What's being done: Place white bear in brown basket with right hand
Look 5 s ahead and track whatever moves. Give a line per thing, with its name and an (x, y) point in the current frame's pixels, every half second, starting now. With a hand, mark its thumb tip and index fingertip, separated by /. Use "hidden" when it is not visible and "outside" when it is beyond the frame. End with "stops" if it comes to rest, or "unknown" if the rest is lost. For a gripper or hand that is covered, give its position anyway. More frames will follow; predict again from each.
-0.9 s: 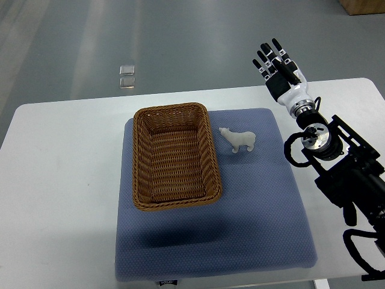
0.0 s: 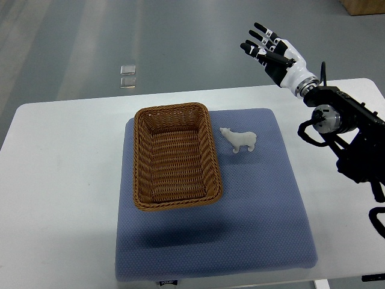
white toy bear: (238, 139) (238, 139) (238, 139) (238, 139) (238, 139) (238, 139) (237, 124) (220, 94) (180, 100) (160, 139) (163, 146)
black and white robot hand: (242, 46)/(256, 25) (225, 71)/(217, 33) (228, 87)/(213, 52) (226, 119)/(213, 87) (233, 137)/(220, 108) (236, 148)/(225, 123) (235, 133)/(229, 113) (218, 104)/(212, 82) (180, 111)/(172, 88) (160, 150)/(150, 127) (167, 158)/(151, 132)

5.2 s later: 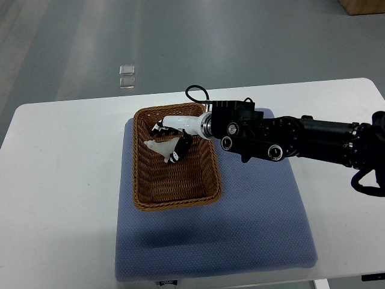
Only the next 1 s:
black and white robot hand: (170, 161)/(152, 134) (173, 104)/(162, 72) (231, 49)/(242, 28)

